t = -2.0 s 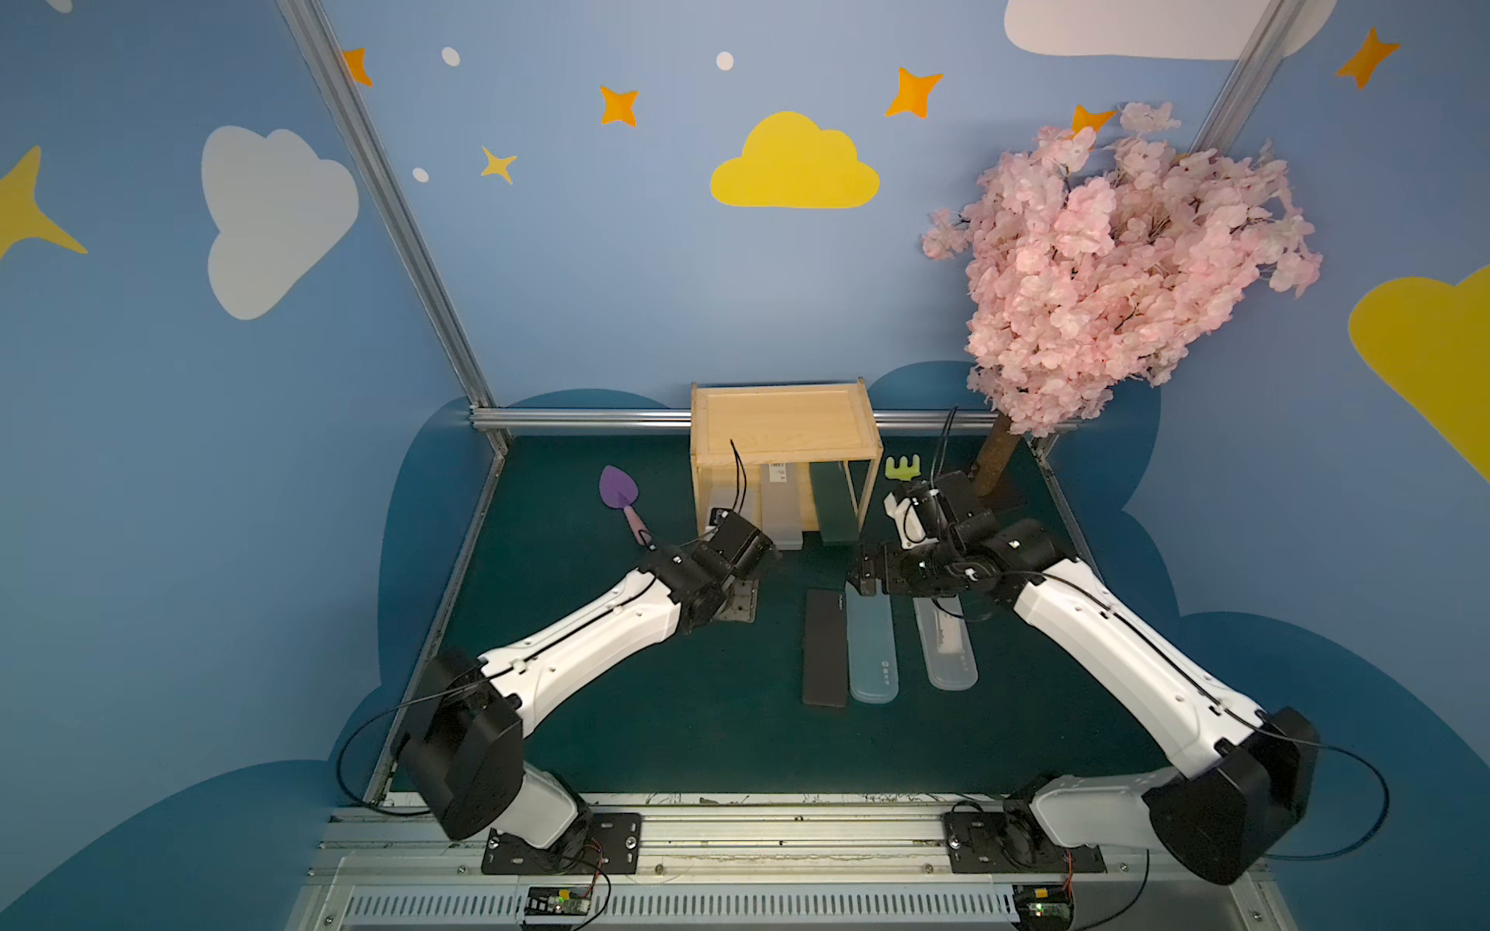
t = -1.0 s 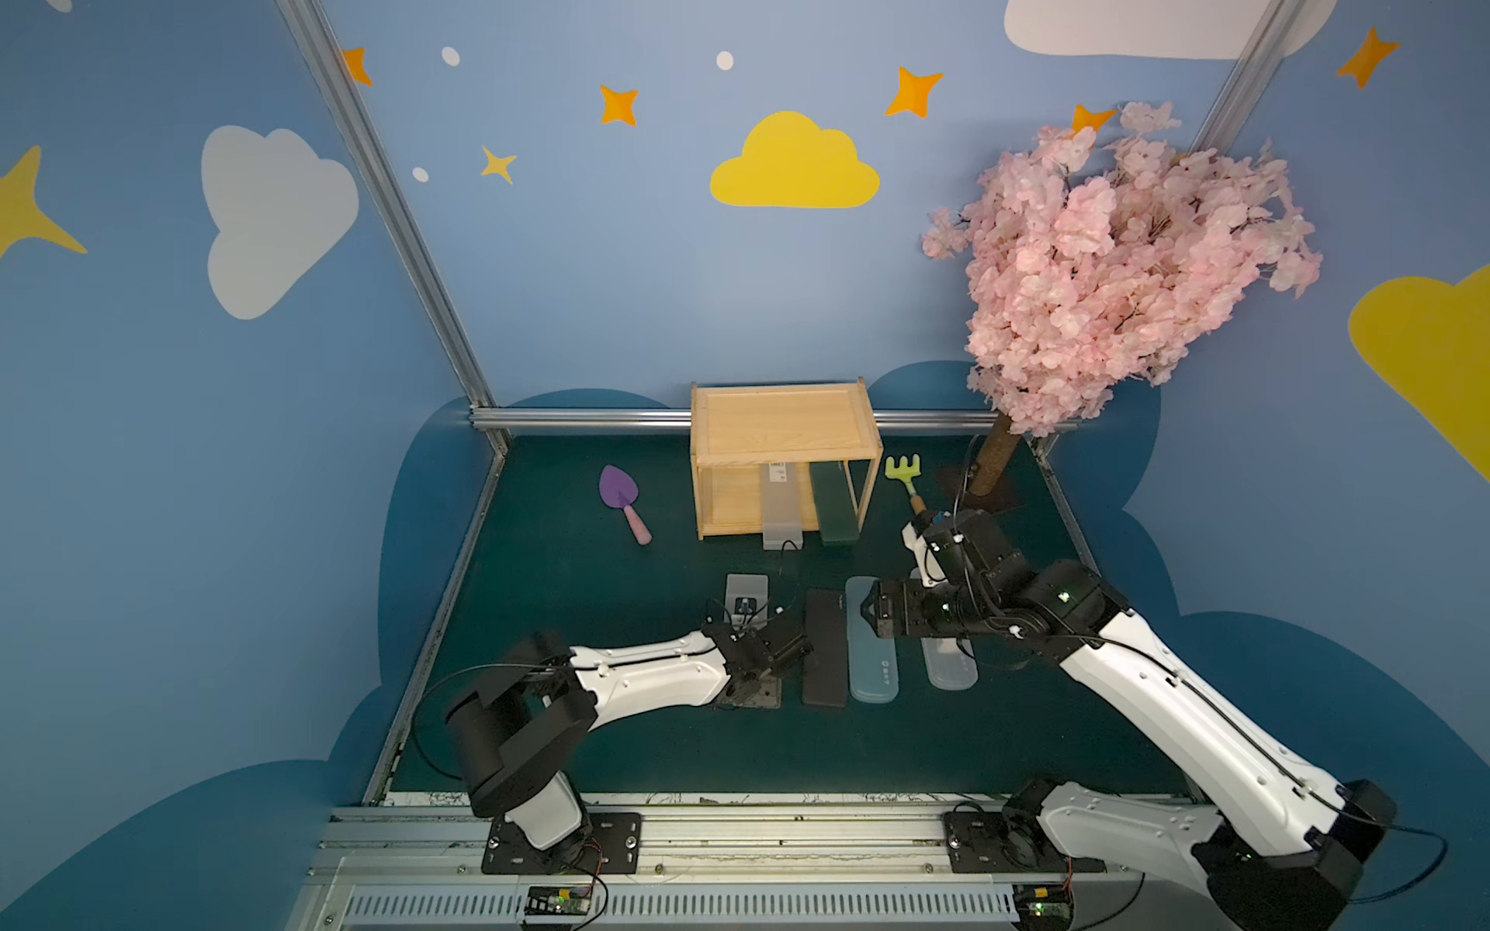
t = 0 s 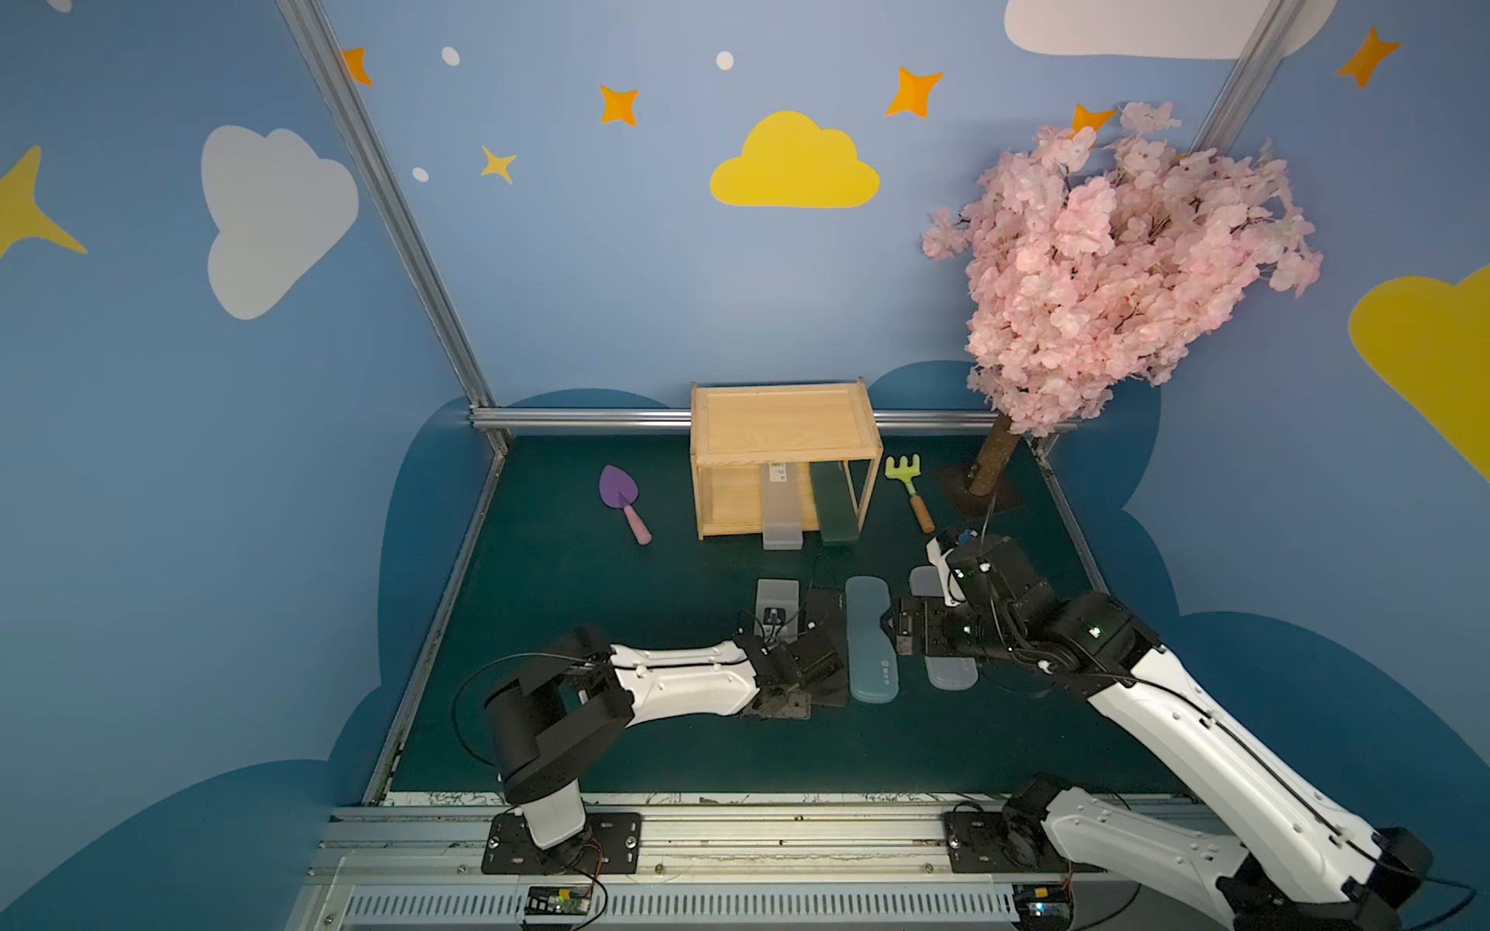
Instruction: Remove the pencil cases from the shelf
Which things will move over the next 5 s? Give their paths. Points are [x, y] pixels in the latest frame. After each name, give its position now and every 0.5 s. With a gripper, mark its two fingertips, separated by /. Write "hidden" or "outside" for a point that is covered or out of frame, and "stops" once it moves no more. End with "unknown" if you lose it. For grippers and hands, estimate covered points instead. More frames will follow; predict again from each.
frosted grey pencil case with label: [780, 503] [780, 503] [780, 503] [780, 503] [780, 503] [780, 503] [780, 503] [781, 503] [784, 504] [769, 517] [746, 557]
robot's left gripper: [755, 689]/[795, 692] [743, 691]/[798, 695] [741, 671]/[801, 679] [747, 559]/[805, 566] [760, 540]/[811, 551] [760, 534]/[810, 543] [761, 524]/[810, 532] [762, 527]/[803, 535] [762, 530]/[798, 536] [743, 539]/[781, 546] [718, 583]/[760, 590]
robot's right gripper: [883, 621]/[942, 622] [885, 621]/[944, 622] [887, 620]/[946, 621] [889, 593]/[947, 598] [888, 566]/[943, 573] [892, 560]/[946, 567] [895, 562]/[948, 570] [897, 562]/[950, 570] [899, 561]/[952, 569] [896, 562]/[948, 570] [890, 563]/[940, 573]

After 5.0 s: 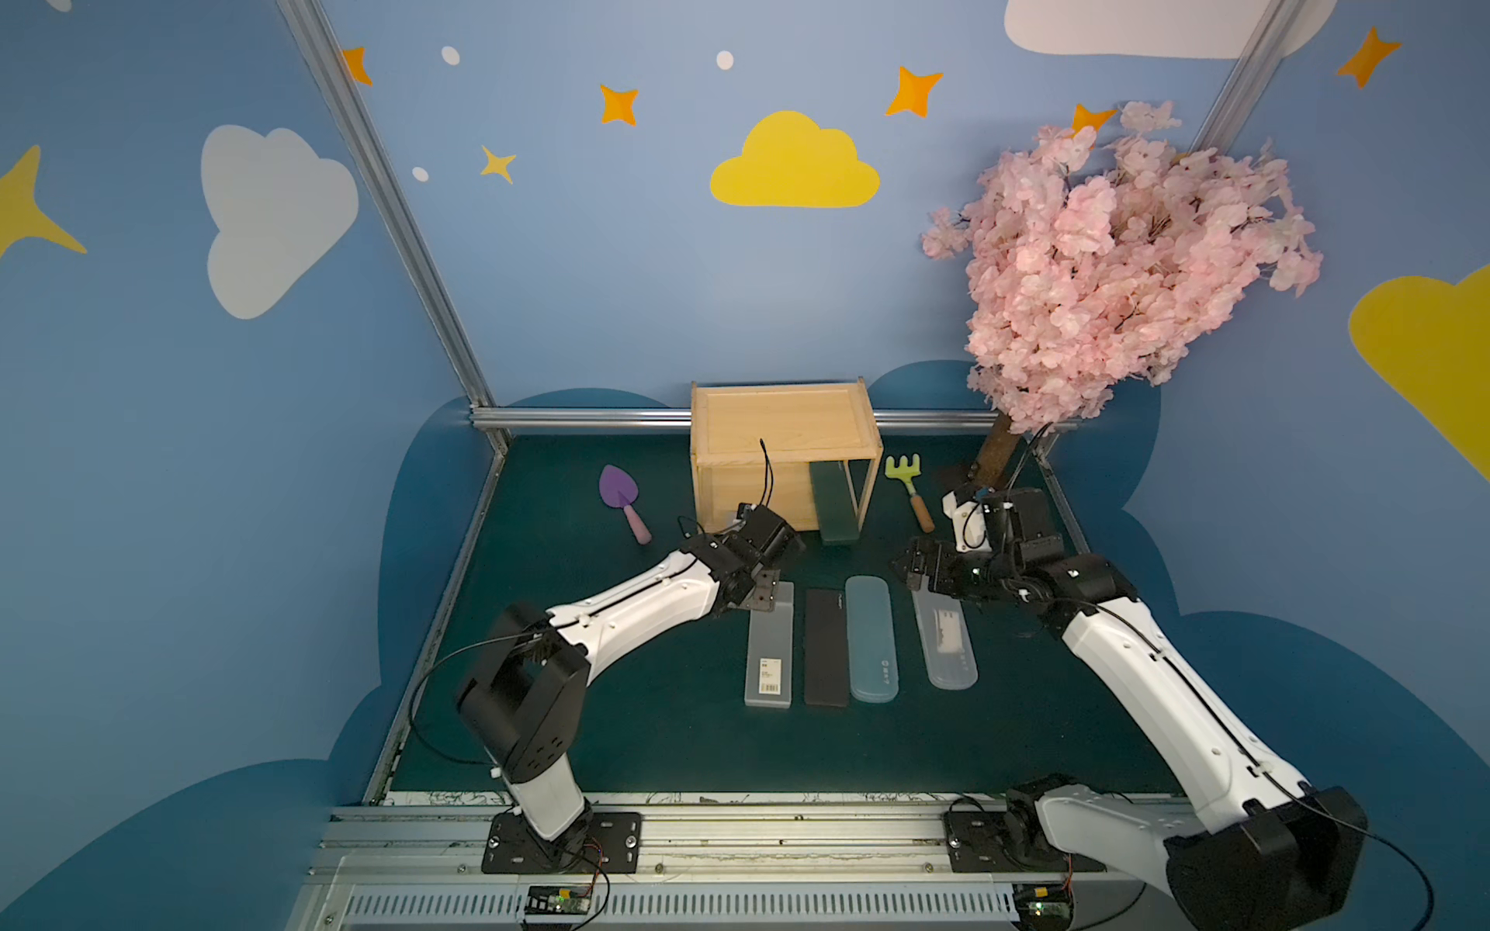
frosted grey pencil case with label: [750, 554] [701, 606] [670, 645] [697, 645] [705, 642] stops
robot's left gripper: [720, 579]/[761, 586] [661, 643]/[707, 646] [651, 680]/[695, 681] [670, 690]/[713, 695] [678, 689]/[721, 695] [679, 677]/[736, 686] [673, 627]/[731, 634] [680, 596]/[735, 601] stops
robot's right gripper: [891, 563]/[940, 573] [868, 586]/[919, 590] [863, 582]/[915, 585] [864, 581]/[918, 583] [868, 578]/[922, 580] [869, 577]/[923, 579] [860, 573]/[913, 575] [830, 559]/[881, 558] [823, 545]/[872, 540] [817, 544]/[866, 538] [813, 546]/[860, 540]

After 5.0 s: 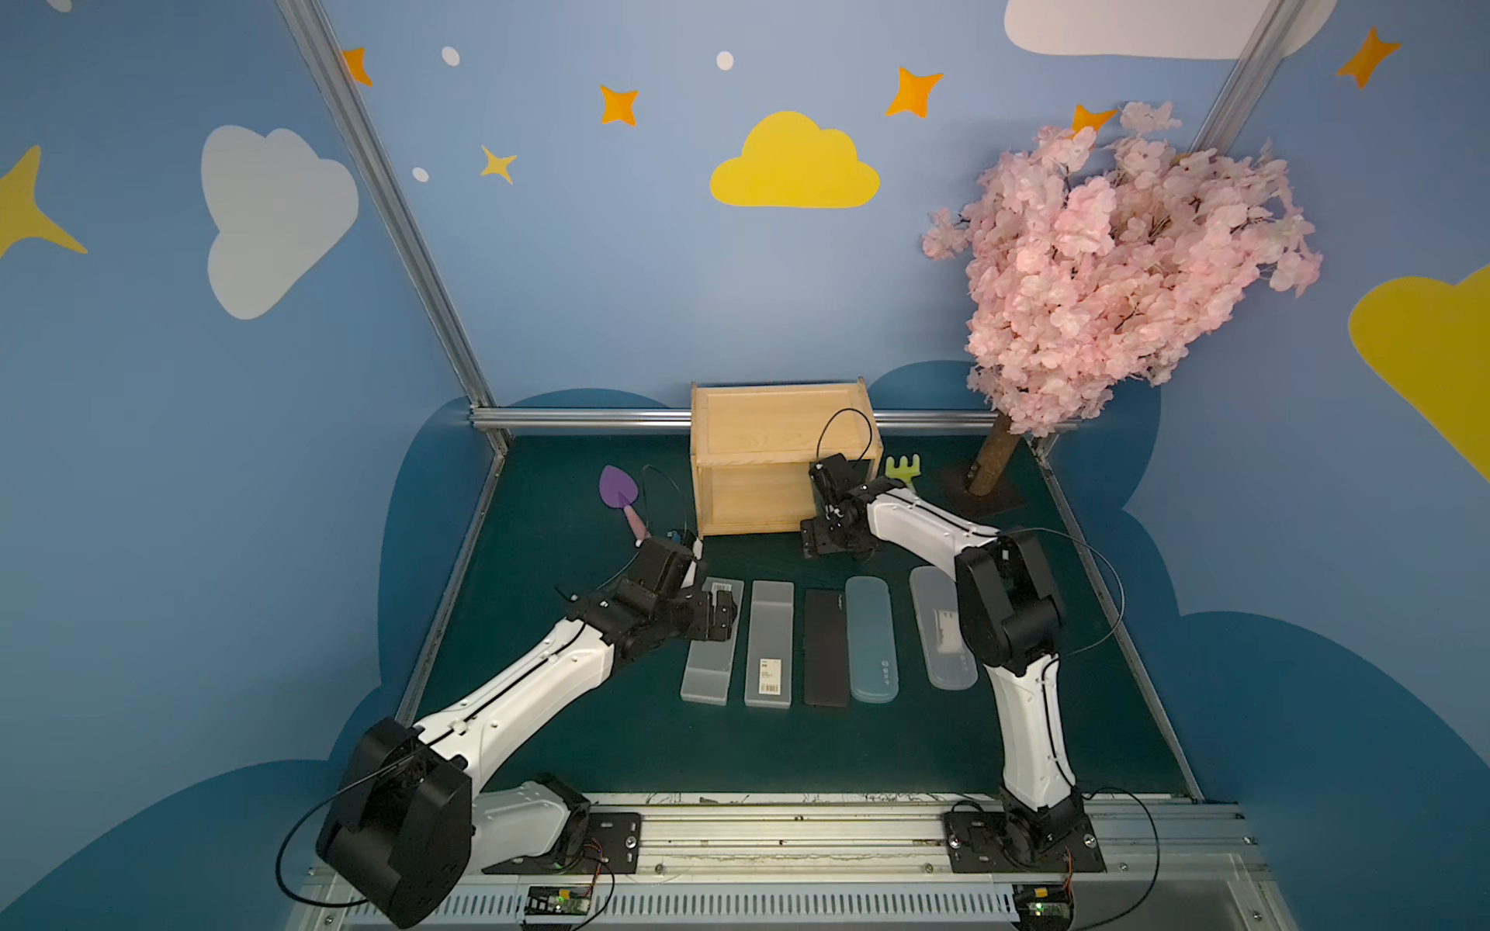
dark green pencil case: [834, 500] [831, 503] [818, 529] [813, 539] [806, 555] [800, 568] [797, 572] [796, 573] [772, 570] [701, 562] [650, 570]
robot's left gripper: [680, 604]/[734, 609] [676, 604]/[731, 608] [680, 599]/[733, 599] [709, 573]/[759, 556] [723, 560]/[772, 534] [748, 549]/[796, 519] [754, 563]/[802, 533] [760, 559]/[797, 536] [761, 561]/[796, 540] [703, 549]/[744, 537] [616, 595]/[661, 604]
robot's right gripper: [813, 546]/[860, 540] [818, 543]/[852, 539] [813, 568]/[849, 560] [817, 588]/[855, 573] [811, 624]/[848, 601] [803, 631]/[840, 606] [794, 629]/[831, 604] [795, 630]/[831, 604] [787, 630]/[839, 597] [832, 602]/[892, 579] [887, 565]/[952, 554]

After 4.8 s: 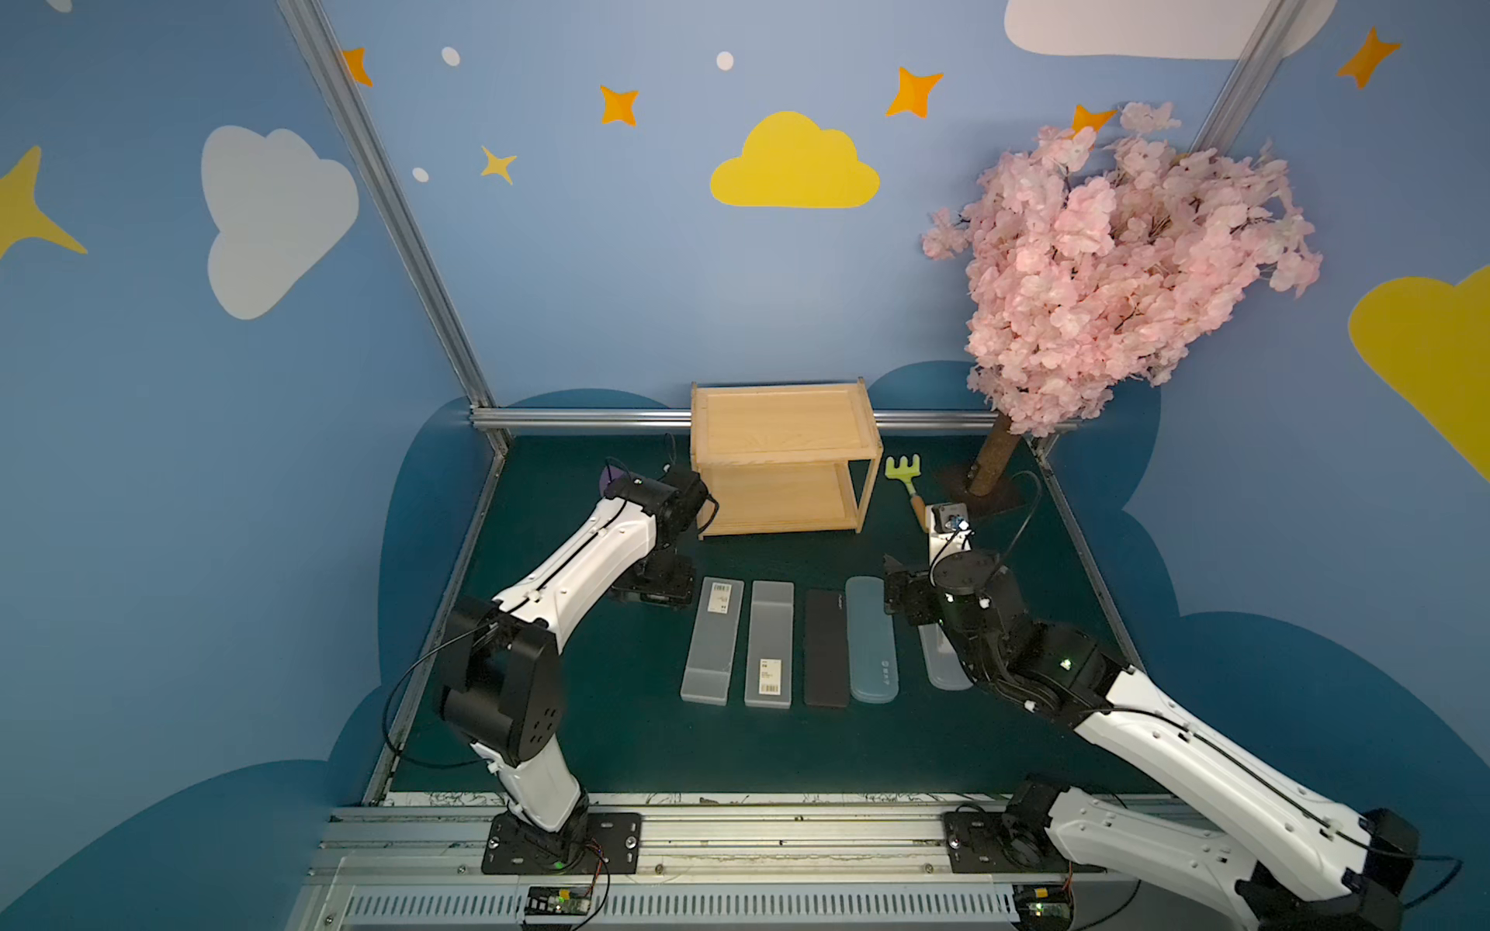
dark green pencil case: [659, 568] [631, 575] [621, 580] [616, 583] [606, 586] [599, 590] [598, 596] [595, 600] [594, 600] [598, 601] [612, 601]
robot's left gripper: [628, 597]/[673, 604] [602, 573]/[650, 584] [591, 596]/[639, 605] [587, 567]/[634, 575] [556, 560]/[607, 560] [528, 592]/[585, 577] [541, 592]/[593, 559] [571, 596]/[617, 561] [580, 613]/[617, 580] [591, 606]/[613, 585] [623, 603]/[643, 588]
robot's right gripper: [887, 559]/[953, 549] [881, 569]/[944, 557] [863, 582]/[922, 566] [858, 588]/[917, 571] [851, 593]/[908, 576] [849, 595]/[905, 578] [852, 590]/[907, 576] [857, 601]/[911, 588] [861, 604]/[914, 592] stops

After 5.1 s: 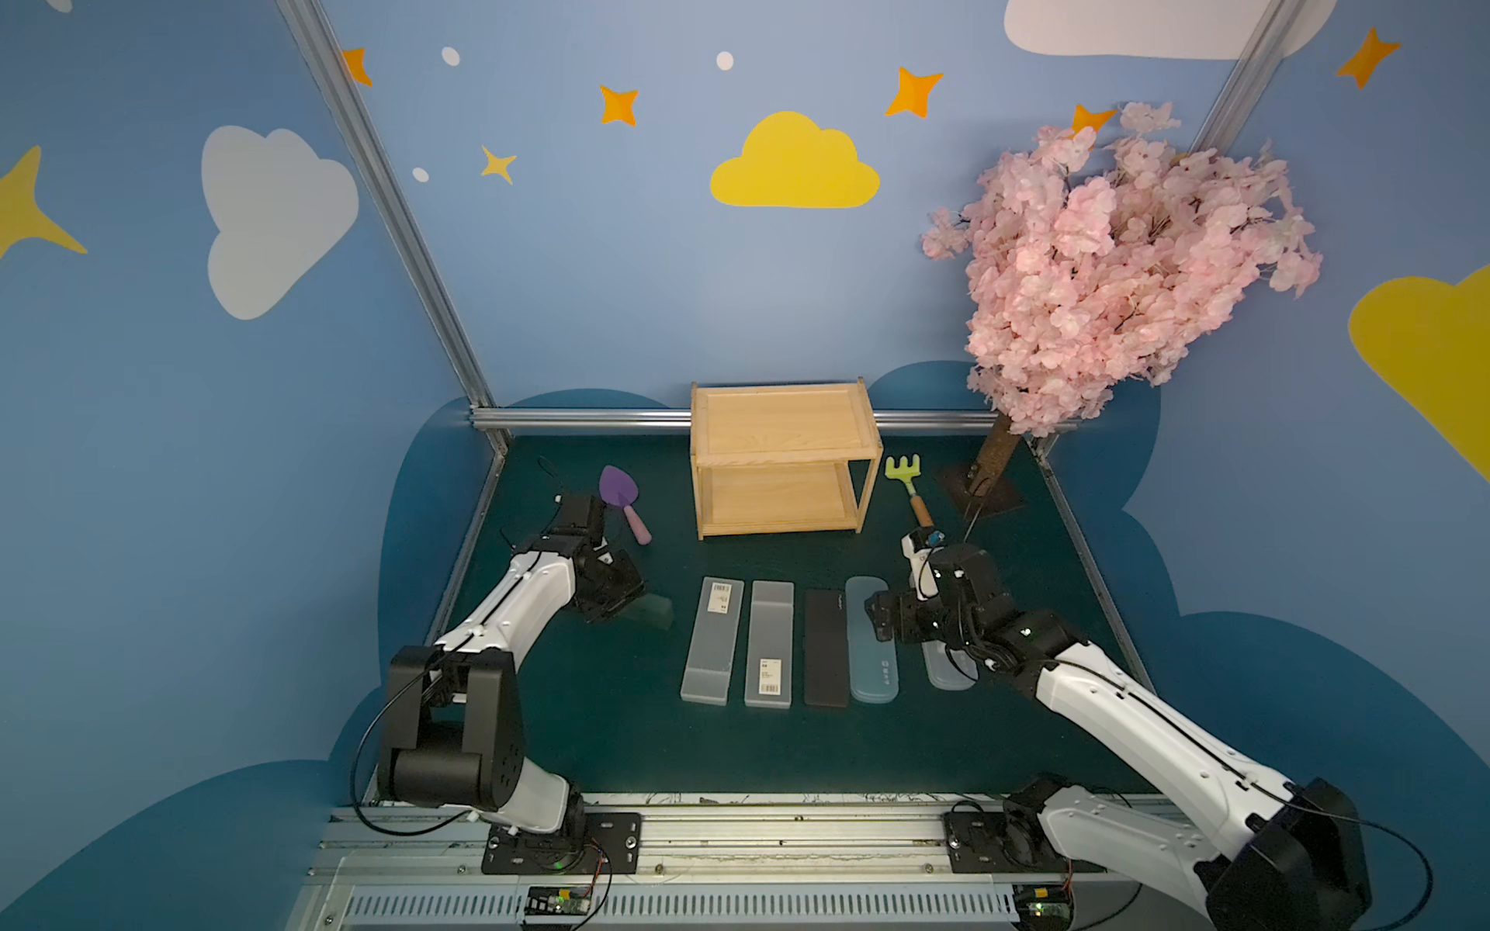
dark green pencil case: [615, 600] [615, 600] [615, 600] [606, 624] [603, 633] [603, 634] [603, 635] [602, 636] [608, 636] [614, 630] [630, 623]
robot's left gripper: [627, 603]/[647, 589] [612, 582]/[644, 559] [607, 577]/[631, 557] [619, 588]/[643, 569] [595, 622]/[631, 589] [595, 635]/[624, 582] [596, 658]/[620, 605] [598, 670]/[619, 620] [600, 659]/[620, 624] [600, 639]/[638, 623] [611, 628]/[650, 626]
robot's right gripper: [869, 603]/[922, 596] [868, 604]/[921, 598] [869, 606]/[922, 599] [869, 607]/[922, 601] [868, 609]/[920, 604] [848, 618]/[897, 611] stops

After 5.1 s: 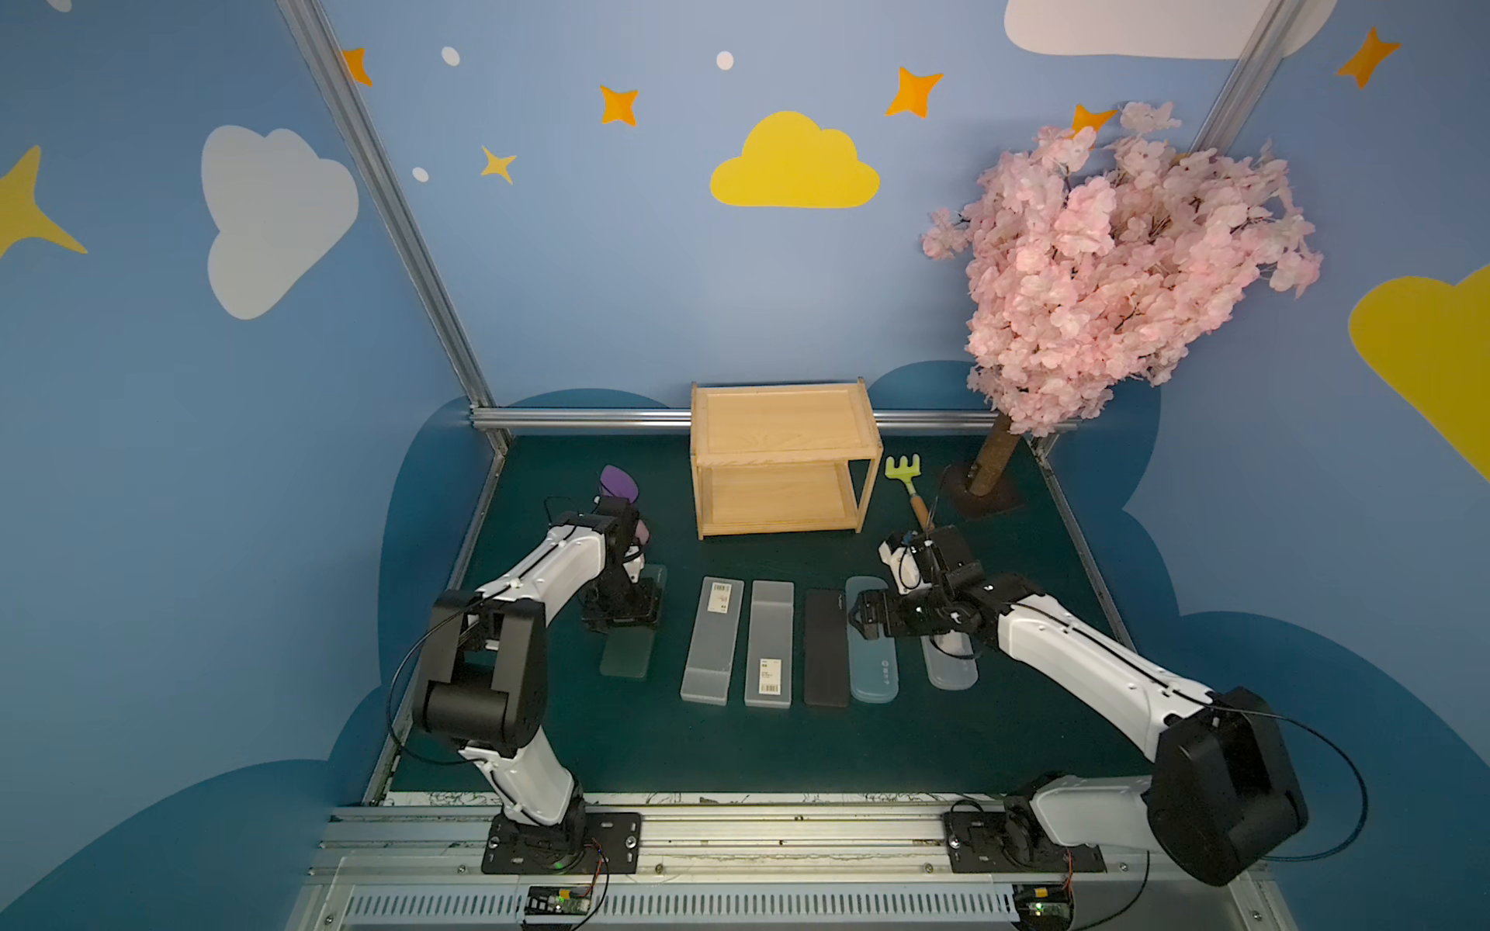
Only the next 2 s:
robot's left gripper: [618, 629]/[656, 628] [615, 639]/[669, 639] [597, 533]/[656, 532] [563, 588]/[618, 582] [569, 577]/[623, 573]
robot's right gripper: [852, 617]/[900, 614] [856, 616]/[905, 613] [878, 569]/[931, 565] [958, 527]/[1017, 538] [952, 576]/[1006, 578]

